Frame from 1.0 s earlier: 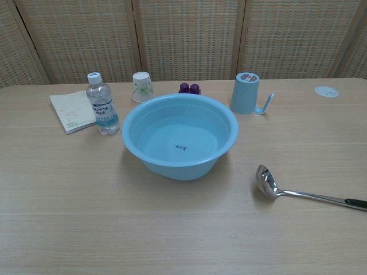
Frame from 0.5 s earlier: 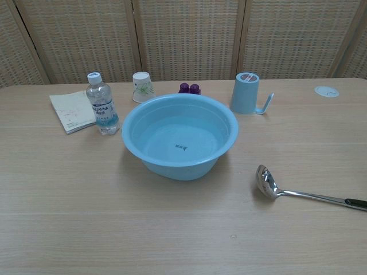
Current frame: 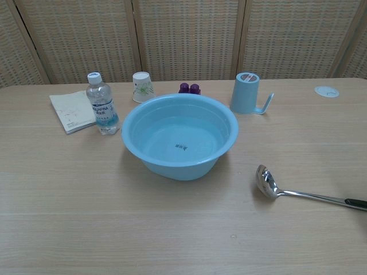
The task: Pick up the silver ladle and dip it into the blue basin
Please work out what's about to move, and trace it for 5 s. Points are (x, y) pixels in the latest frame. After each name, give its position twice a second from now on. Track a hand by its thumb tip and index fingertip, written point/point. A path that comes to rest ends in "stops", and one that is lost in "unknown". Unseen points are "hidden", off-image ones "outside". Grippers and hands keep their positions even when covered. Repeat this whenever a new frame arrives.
silver ladle with black grip: (310, 195) (310, 195) (310, 195) (310, 195) (310, 195) (310, 195) (311, 194) (313, 179) (317, 153) (285, 123) (236, 106)
right robot hand: outside (365, 199)/(357, 176) (356, 205)/(350, 188) (352, 208)/(346, 194) (353, 210)/(346, 197) (354, 209)/(349, 198) (357, 208)/(353, 198) (366, 181)/(362, 171) (366, 149)/(366, 139) (339, 113)/(331, 102) (282, 89)/(275, 82)

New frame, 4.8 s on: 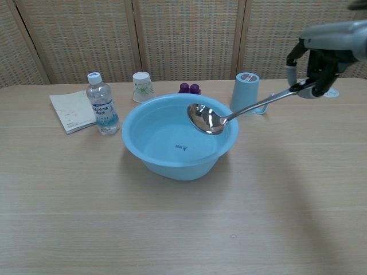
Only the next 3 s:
silver ladle with black grip: (249, 108) (215, 103) (221, 102) (220, 112) (218, 122) (215, 131) (212, 126)
right robot hand: (300, 93)/(292, 85) (254, 84)/(248, 77) (253, 84)/(247, 77) (245, 93)/(239, 88) (238, 104)/(231, 99) (239, 113)/(232, 108) (241, 107)/(236, 101)

